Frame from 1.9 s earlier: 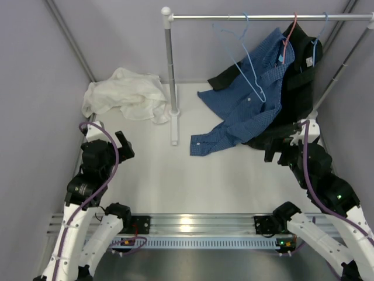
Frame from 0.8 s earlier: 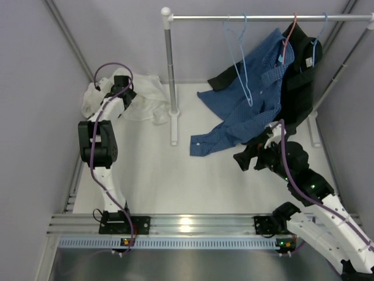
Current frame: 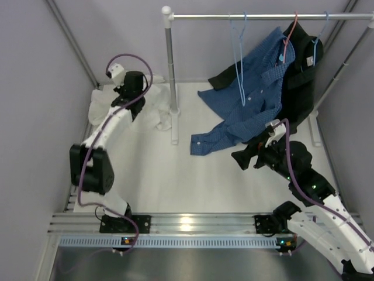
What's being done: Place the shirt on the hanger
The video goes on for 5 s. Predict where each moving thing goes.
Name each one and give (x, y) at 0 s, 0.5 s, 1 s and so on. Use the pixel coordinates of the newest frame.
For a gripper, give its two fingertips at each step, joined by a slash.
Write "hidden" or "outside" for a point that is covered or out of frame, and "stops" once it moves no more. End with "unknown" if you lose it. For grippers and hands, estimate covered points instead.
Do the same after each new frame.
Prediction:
white shirt: (132, 104) (181, 125) (196, 167) (200, 179) (200, 179) (200, 179) (189, 165) (167, 137) (166, 157) (169, 168) (169, 166)
robot's left gripper: (129, 92)/(129, 92) (150, 79)/(150, 79) (199, 138)/(208, 145) (149, 165)/(167, 159) (147, 184)/(163, 175) (122, 162)/(140, 149) (111, 156)/(132, 144) (73, 107)/(97, 99) (147, 128)/(171, 132) (168, 162)/(187, 167) (174, 153)/(180, 154)
robot's right gripper: (232, 154)/(249, 147) (251, 131)/(273, 125) (248, 143)/(270, 138) (221, 162)/(235, 152) (187, 193)/(193, 169) (176, 199)/(173, 181) (165, 177)/(165, 177) (160, 74)/(161, 73) (191, 104)/(191, 103) (227, 129)/(228, 129) (223, 130)/(224, 130)

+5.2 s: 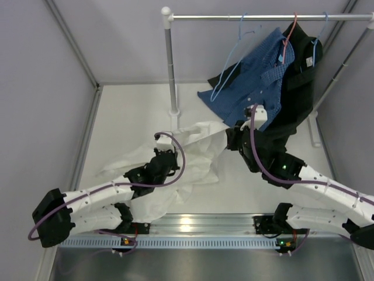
white shirt: (169, 166) (179, 171) (188, 175) (193, 182) (194, 189) (195, 194) (195, 193) (196, 192) stops
robot's left gripper: (176, 153)/(176, 153) (155, 112)/(155, 112) (158, 70)/(158, 70) (185, 160)/(185, 160) (194, 154)/(194, 154) (193, 155)/(193, 155) (185, 151)/(202, 158) (188, 150)/(198, 153) (194, 152)/(194, 152) (199, 155)/(199, 155) (199, 165)/(199, 165)
robot's right gripper: (228, 129)/(228, 129) (218, 132)/(218, 132) (241, 112)/(242, 111) (228, 164)/(231, 164) (206, 159)/(221, 144) (208, 150)/(208, 150) (211, 143)/(212, 143) (210, 144)/(211, 144) (210, 143)/(212, 142) (216, 123)/(234, 118) (217, 65)/(240, 68)

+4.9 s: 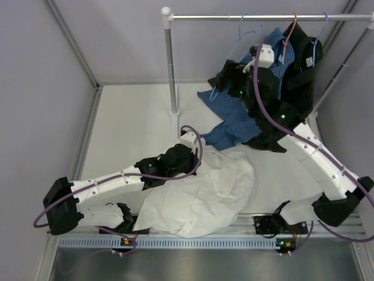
light blue wire hanger: (235, 56) (238, 58) (240, 60) (242, 60) (239, 60) (237, 55) (235, 51) (235, 50) (236, 75) (239, 112) (244, 128)
robot's left gripper: (200, 163)/(200, 163) (199, 167)/(199, 167) (198, 170)/(198, 170) (199, 171)/(199, 171) (199, 171)/(199, 171) (200, 172)/(200, 172) (200, 173)/(200, 173) (198, 170)/(198, 170) (194, 160)/(194, 160) (187, 140)/(187, 140) (192, 138)/(192, 138)
robot's right gripper: (218, 75)/(241, 78) (225, 66)/(233, 67) (238, 73)/(242, 74) (238, 78)/(239, 78) (240, 77)/(241, 77) (240, 70)/(241, 70) (239, 61)/(240, 61) (240, 57)/(241, 57) (241, 66)/(241, 66) (248, 144)/(249, 144) (250, 156)/(250, 155)

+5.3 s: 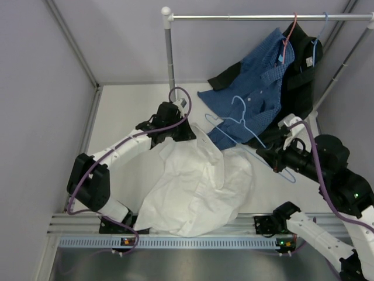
white shirt: (196, 185) (196, 185) (195, 183) (194, 181) (192, 176) stops
light blue wire hanger: (247, 139) (243, 144) (233, 147) (225, 147) (227, 141) (225, 139) (219, 142) (220, 141) (221, 140) stops
robot's left gripper: (195, 138)/(195, 138) (197, 136)/(197, 136) (197, 139)/(197, 139) (216, 144)/(216, 144) (200, 133)/(200, 133) (207, 132)/(207, 132) (217, 147)/(217, 147) (201, 127)/(201, 127) (207, 137)/(207, 137) (205, 130)/(220, 145) (186, 116)/(201, 142)
robot's right gripper: (256, 150)/(257, 150) (251, 158)/(251, 157) (245, 159)/(246, 158) (229, 152)/(229, 152) (231, 146)/(232, 145) (230, 147)/(231, 146) (223, 147)/(223, 147) (223, 151)/(224, 151) stops

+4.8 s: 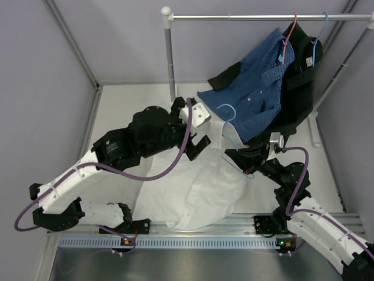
white shirt: (190, 176) (190, 177) (189, 179) (189, 180) (188, 181) (188, 181) (186, 179) (186, 177) (186, 176) (190, 175) (200, 173)
light blue wire hanger: (224, 141) (221, 145) (217, 149) (215, 152) (212, 153) (212, 150) (205, 141) (204, 136) (204, 135) (203, 135) (199, 138)
robot's left gripper: (194, 118)/(210, 142) (205, 104)/(210, 131) (211, 129)/(208, 150) (208, 138)/(206, 152) (206, 149)/(205, 151) (202, 148)/(202, 148) (194, 138)/(194, 138) (194, 136)/(195, 136) (195, 136)/(195, 136) (190, 138)/(190, 138) (186, 142)/(186, 142)
robot's right gripper: (226, 150)/(226, 150) (227, 155)/(227, 155) (225, 159)/(225, 158) (224, 162)/(224, 161) (224, 164)/(224, 163) (227, 163)/(238, 141) (231, 164)/(240, 158) (225, 163)/(237, 157) (228, 160)/(229, 160) (244, 147)/(244, 147) (257, 126)/(258, 126)

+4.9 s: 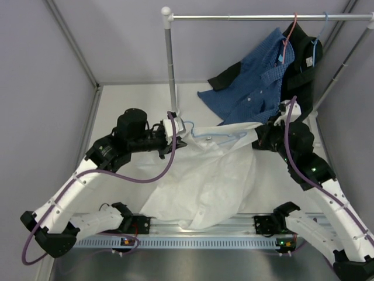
white shirt: (200, 174) (200, 166) (198, 166) (200, 175) (200, 184) (201, 182) (206, 169) (216, 165) (215, 164) (212, 162) (212, 167)
light blue wire hanger: (199, 141) (199, 121) (203, 121) (209, 138) (212, 153) (215, 151) (231, 139) (246, 143) (245, 139) (243, 134) (238, 140)
robot's left gripper: (186, 143)/(186, 143) (191, 121)/(191, 121) (199, 124)/(200, 124) (203, 141)/(203, 141) (204, 155)/(204, 155) (205, 145)/(205, 156) (146, 125)/(167, 137) (174, 128)/(184, 132) (155, 117)/(155, 117) (153, 126)/(169, 124) (196, 99)/(203, 126)
robot's right gripper: (257, 127)/(258, 127) (233, 146)/(233, 146) (219, 156)/(230, 150) (222, 140)/(236, 124) (201, 143)/(203, 132) (203, 135)/(203, 134) (231, 112)/(231, 112) (248, 118)/(249, 117) (255, 114)/(256, 114) (252, 111)/(252, 111) (239, 131)/(239, 131)

